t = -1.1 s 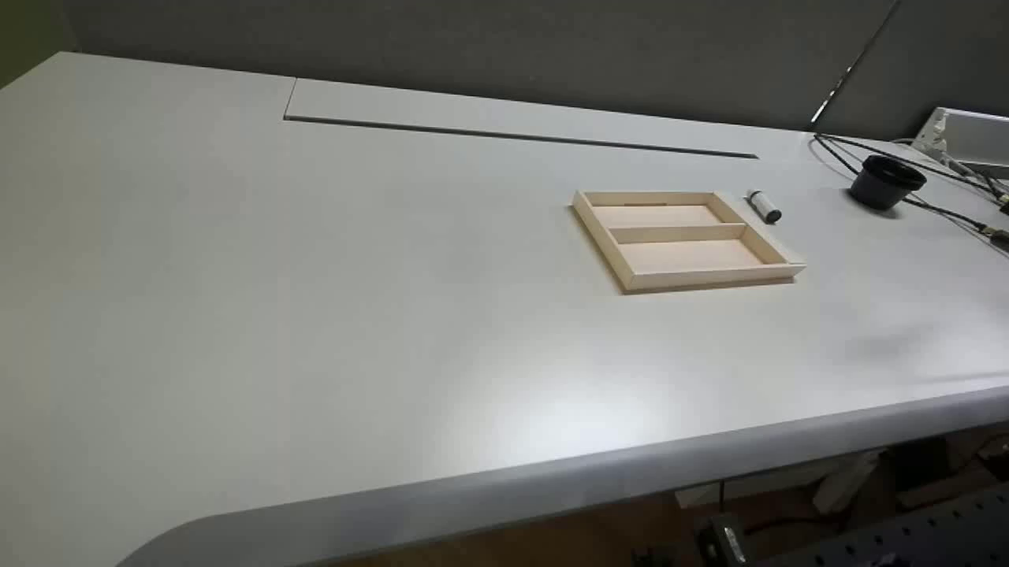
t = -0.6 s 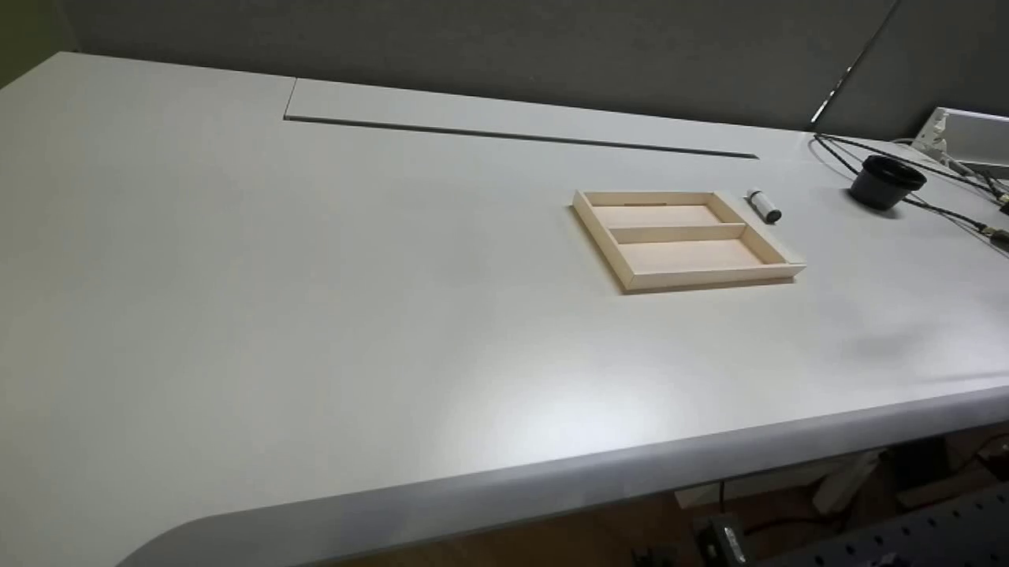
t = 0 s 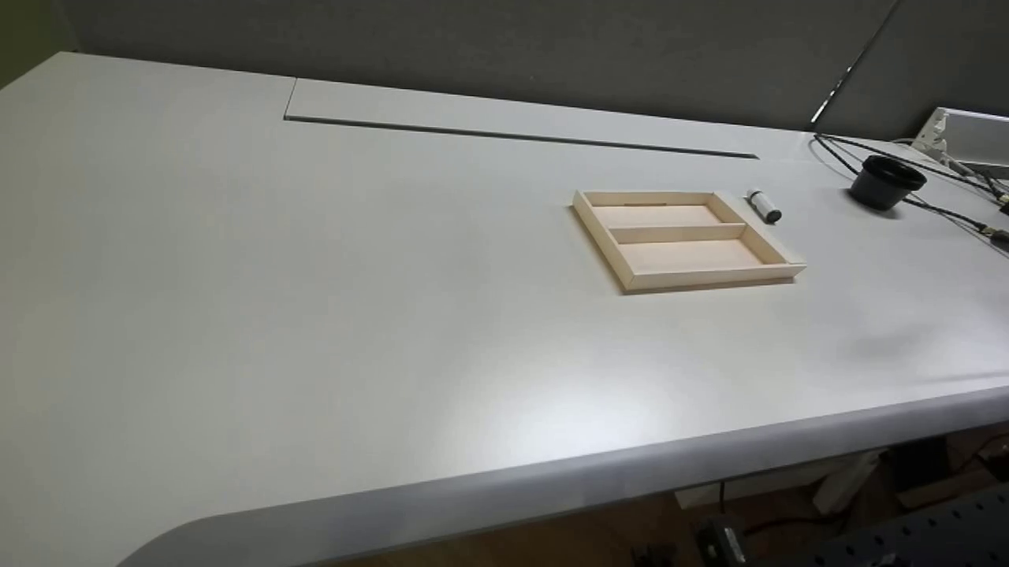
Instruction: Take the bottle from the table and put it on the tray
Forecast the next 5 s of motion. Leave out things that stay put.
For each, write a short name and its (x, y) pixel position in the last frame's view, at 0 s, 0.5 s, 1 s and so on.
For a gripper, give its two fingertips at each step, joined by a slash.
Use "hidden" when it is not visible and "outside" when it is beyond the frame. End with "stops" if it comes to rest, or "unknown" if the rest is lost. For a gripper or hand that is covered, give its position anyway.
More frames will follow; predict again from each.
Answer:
small white bottle with black ends: (763, 206) (763, 206) (763, 206) (763, 206) (763, 206) (763, 206) (763, 206) (763, 206) (764, 205) (741, 191) (702, 167)
black robot gripper: outside outside outside (840, 112)/(909, 127) (828, 135)/(891, 146) (771, 168)/(821, 175) (750, 162)/(798, 172) (747, 192)/(793, 201) (752, 201)/(775, 209) (730, 192)/(744, 198) (691, 170)/(703, 176)

